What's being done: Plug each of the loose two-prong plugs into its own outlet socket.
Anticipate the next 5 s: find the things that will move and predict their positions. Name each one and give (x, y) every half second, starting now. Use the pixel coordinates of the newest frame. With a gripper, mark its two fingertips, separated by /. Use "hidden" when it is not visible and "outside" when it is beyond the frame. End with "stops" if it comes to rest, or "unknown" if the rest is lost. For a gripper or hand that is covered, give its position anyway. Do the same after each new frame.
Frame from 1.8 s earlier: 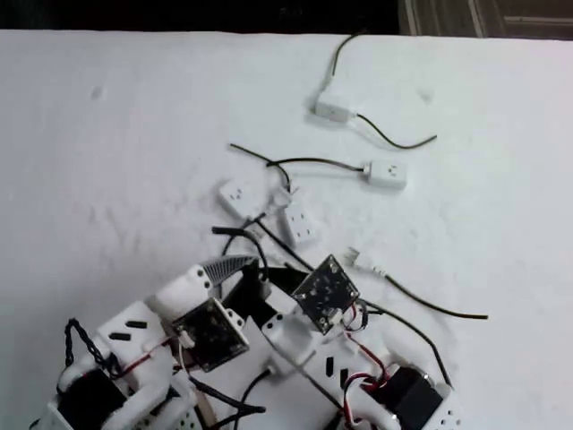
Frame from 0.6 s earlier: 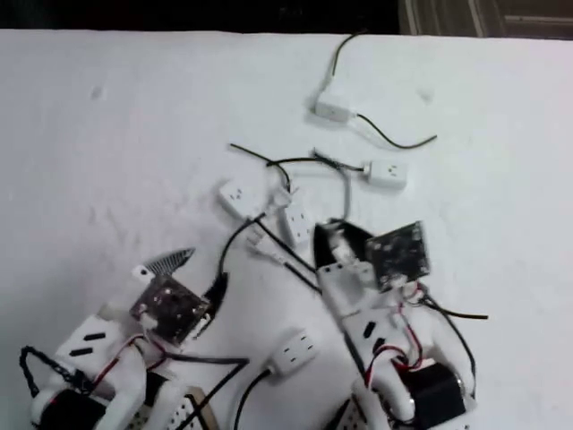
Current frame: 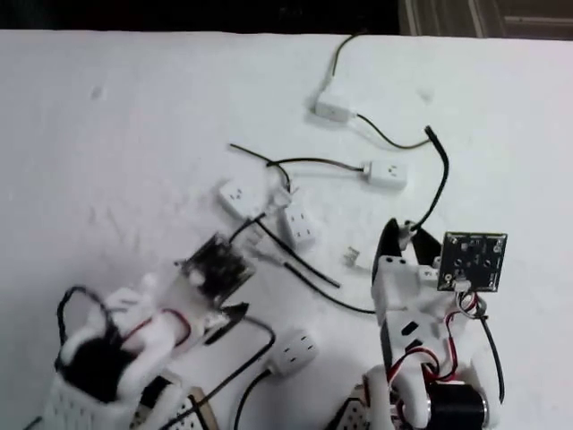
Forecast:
white two-prong plug with black cord: (403, 238) (432, 241) (444, 243) (443, 245) (443, 245) (443, 245) (437, 245) (430, 245) (429, 245) (420, 245) (354, 244)
white outlet socket with black cord: (293, 353) (293, 353) (291, 353) (280, 339) (263, 317) (246, 294) (235, 286) (226, 281) (230, 260) (240, 255) (244, 253)
left gripper: (214, 268)/(248, 306) (261, 313)/(289, 342) (281, 336)/(304, 362) (271, 327)/(291, 352) (254, 304)/(272, 327) (236, 281)/(253, 302) (229, 273)/(246, 295) (224, 269)/(242, 293) (227, 245)/(247, 272) (227, 225)/(257, 254) (157, 211)/(194, 226)
right gripper: (393, 219)/(409, 221) (423, 222)/(439, 227) (435, 225)/(451, 231) (434, 226)/(450, 233) (434, 226)/(450, 233) (434, 226)/(450, 233) (428, 226)/(445, 233) (421, 227)/(437, 233) (419, 227)/(436, 233) (410, 227)/(427, 233) (338, 230)/(357, 229)

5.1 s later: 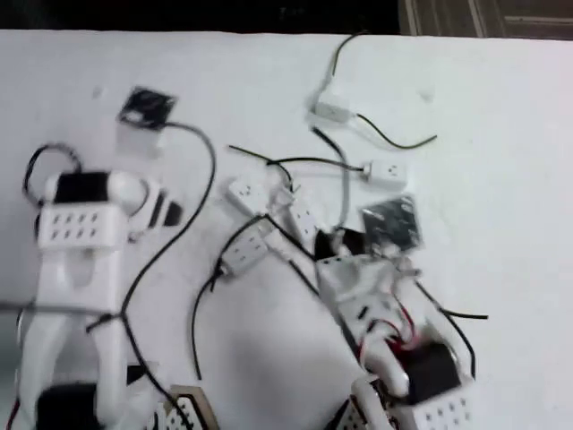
white two-prong plug with black cord: (338, 244) (272, 243) (255, 239) (256, 237) (258, 242) (260, 247) (261, 252) (261, 256) (261, 260) (260, 262) (257, 264)
white outlet socket with black cord: (244, 253) (244, 253) (244, 252) (244, 253) (250, 260) (256, 267) (258, 271) (256, 273) (254, 275) stops
left gripper: (139, 208)/(177, 220) (106, 243)/(145, 245) (105, 257)/(144, 258) (106, 259)/(145, 260) stops
right gripper: (321, 230)/(339, 228) (257, 234)/(274, 228) (241, 233)/(257, 226) (243, 232)/(259, 225) (247, 238)/(263, 231) (251, 245)/(266, 237) (253, 252)/(268, 242) (254, 257)/(269, 247) (255, 263)/(270, 252) (253, 266)/(269, 255) (250, 269)/(266, 258)

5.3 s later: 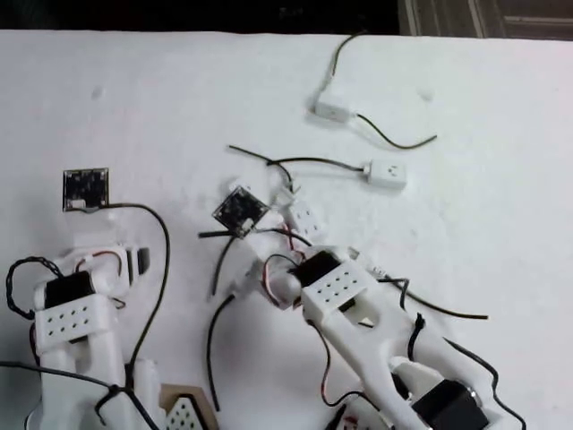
white two-prong plug with black cord: (257, 265) (258, 262) (261, 266) (264, 264) (267, 262) (270, 261) (253, 176) (234, 110) (229, 98) (232, 106) (235, 111)
white outlet socket with black cord: (252, 278) (252, 278) (252, 278) (249, 277) (246, 276) (243, 275) (225, 187) (215, 118) (209, 102) (213, 107) (215, 109)
white outlet socket with black cord: (248, 196) (248, 196) (248, 196) (248, 196) (248, 196) (248, 196) (255, 182) stops
white two-prong plug with black cord: hidden hidden (274, 241) (274, 241) (274, 241) (274, 241) (267, 226) stops
left gripper: (107, 262)/(147, 262) (125, 254)/(167, 257) (186, 266)/(218, 288) (203, 265)/(230, 288) (219, 265)/(243, 288) (235, 264)/(255, 288) (219, 178)/(238, 197) (207, 114)/(229, 128) (199, 101)/(225, 111) (201, 109)/(237, 125) (207, 121)/(247, 140)
right gripper: (250, 270)/(266, 259) (271, 279)/(295, 249) (312, 266)/(334, 244) (326, 261)/(349, 243) (340, 256)/(365, 242) (354, 251)/(381, 241) (358, 250)/(385, 241) (362, 249)/(389, 241) (367, 246)/(394, 239) stops

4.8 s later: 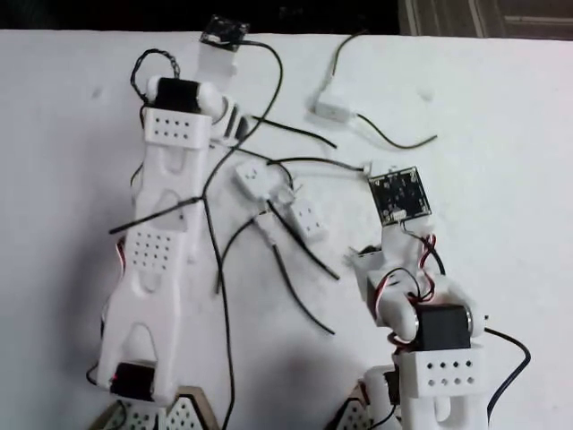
white outlet socket with black cord: (255, 181) (255, 181) (255, 181) (255, 181) (256, 184) (251, 183) (220, 178) (208, 219) (253, 261) (282, 278) (282, 278)
white two-prong plug with black cord: (267, 226) (267, 226) (267, 226) (267, 226) (249, 237) (235, 245) stops
left gripper: (202, 114)/(244, 133) (213, 133)/(252, 150) (224, 152)/(261, 167) (235, 171)/(270, 184) (240, 176)/(272, 188) (239, 176)/(267, 189) (211, 167)/(234, 187) (193, 202)/(215, 229) (174, 216)/(205, 249) (179, 231)/(211, 268) (148, 243)/(185, 260)
right gripper: (367, 247)/(394, 240) (367, 248)/(394, 240) (366, 248)/(393, 241) (366, 249)/(393, 241) (366, 250)/(393, 241) (365, 250)/(392, 242) (365, 250)/(392, 242) (365, 250)/(392, 242) (365, 250)/(392, 242) (365, 250)/(392, 242) (349, 252)/(375, 242)

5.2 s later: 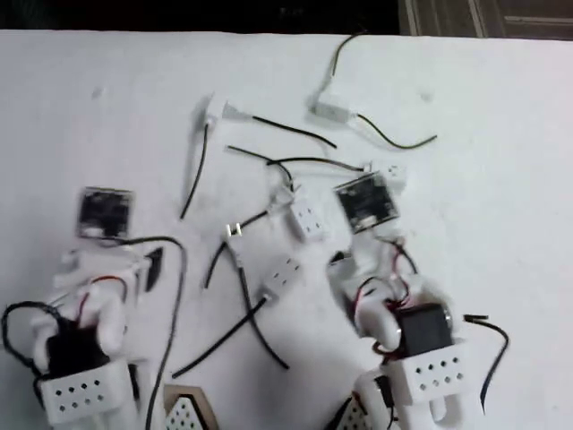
white outlet socket with black cord: (282, 278) (282, 278) (282, 278) (280, 276) (272, 265) stops
white two-prong plug with black cord: (235, 245) (235, 245) (233, 244) (225, 218) (209, 124) (243, 100) (303, 221) (323, 295) (330, 313) stops
left gripper: (119, 245)/(162, 248) (100, 266)/(142, 262) stops
right gripper: (338, 254)/(364, 242) (238, 259)/(261, 240) (224, 258)/(246, 242) (219, 235)/(235, 228) (199, 140)/(218, 134) (233, 115)/(253, 111) (325, 238)/(329, 224) (343, 288)/(343, 271) (341, 275)/(375, 262) (336, 297)/(367, 287) (326, 305)/(358, 299)

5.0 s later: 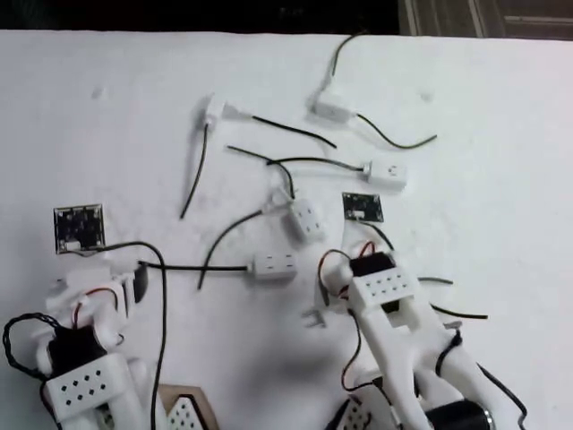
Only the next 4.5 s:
white two-prong plug with black cord: (328, 313) (332, 326) (332, 326) (337, 324) (342, 313) (348, 301) (349, 295) (342, 299) (335, 303) (343, 299)
white two-prong plug with black cord: (364, 262) (364, 262) (364, 262) (364, 262) hidden hidden hidden hidden (344, 254) hidden
right gripper: (326, 305)/(358, 299) (327, 314)/(356, 307) (326, 315)/(356, 312) (330, 314)/(356, 314) (336, 306)/(358, 302) (341, 298)/(359, 290) (342, 294)/(357, 284) (335, 298)/(351, 287) (328, 301)/(344, 291) (337, 297)/(353, 288)

